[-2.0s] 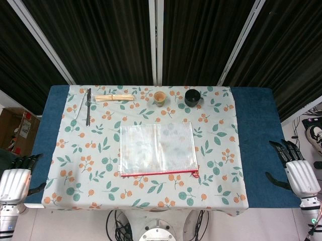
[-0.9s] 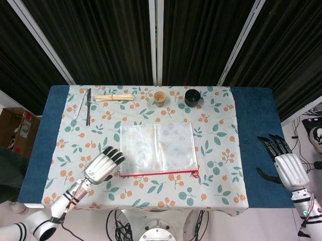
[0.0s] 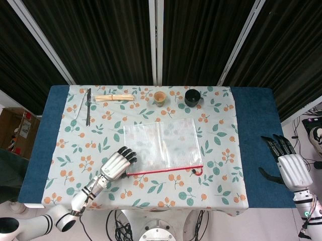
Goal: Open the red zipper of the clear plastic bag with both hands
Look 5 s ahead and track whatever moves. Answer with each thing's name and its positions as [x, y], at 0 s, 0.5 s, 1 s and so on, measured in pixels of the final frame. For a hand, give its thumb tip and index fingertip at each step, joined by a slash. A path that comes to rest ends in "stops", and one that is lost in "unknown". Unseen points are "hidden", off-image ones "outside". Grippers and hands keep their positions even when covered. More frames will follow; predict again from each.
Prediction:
clear plastic bag with red zipper: [163, 146] [165, 145] [146, 147] [136, 146] [132, 146] stops
left robot hand: [128, 174]/[136, 160] [130, 168]/[136, 162] [109, 153]/[112, 148] [100, 156]/[106, 138] [101, 161]/[110, 134] [120, 170]/[133, 149] [152, 178]/[164, 168] [167, 180]/[177, 175] [164, 181]/[173, 175] [165, 181]/[174, 178] [166, 181]/[174, 178]
right robot hand: [259, 168]/[261, 136] [258, 166]/[260, 134] [255, 164]/[257, 133] [254, 164]/[255, 133] [255, 165]/[256, 134] [256, 166]/[258, 135] [259, 167]/[261, 135] [264, 167]/[266, 136] stops

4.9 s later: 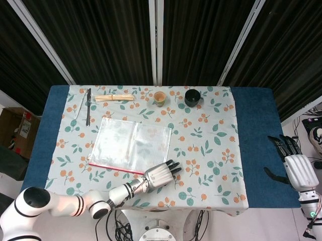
clear plastic bag with red zipper: [131, 147] [131, 147] [131, 146] [131, 146] [129, 146] [127, 147] [127, 146] [130, 145] [135, 142] [141, 139] [146, 136]
left robot hand: [167, 181]/[175, 178] [164, 180]/[172, 177] [163, 176]/[169, 170] [156, 172]/[160, 166] [150, 168]/[152, 162] [147, 163]/[147, 159] [145, 160]/[146, 157] [142, 158]/[143, 154] [138, 154]/[137, 151] [136, 152]/[134, 150] [134, 153]/[133, 150]
right robot hand: [264, 168]/[268, 136] [263, 167]/[267, 136] [255, 165]/[256, 134] [219, 161]/[209, 134] [185, 159]/[169, 136] [163, 160]/[150, 143] [154, 158]/[149, 150] [151, 150]/[151, 148] [152, 143]/[152, 140] [154, 137]/[154, 135] [157, 132]/[157, 130]

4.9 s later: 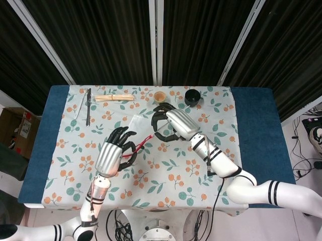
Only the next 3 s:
clear plastic bag with red zipper: [145, 137] [151, 135] [156, 134] [158, 136] [163, 144] [167, 150] [170, 153]
left robot hand: [136, 153]/[134, 150] [129, 154]/[128, 151] [122, 154]/[121, 151] [118, 155]/[117, 151] [110, 156]/[110, 137] [89, 156]/[88, 126] [69, 154]/[65, 123]
right robot hand: [155, 133]/[155, 131] [163, 130]/[163, 128] [171, 128]/[171, 126] [174, 129]/[174, 127] [179, 149]/[179, 146] [198, 168]/[193, 153] [221, 178]/[208, 147]

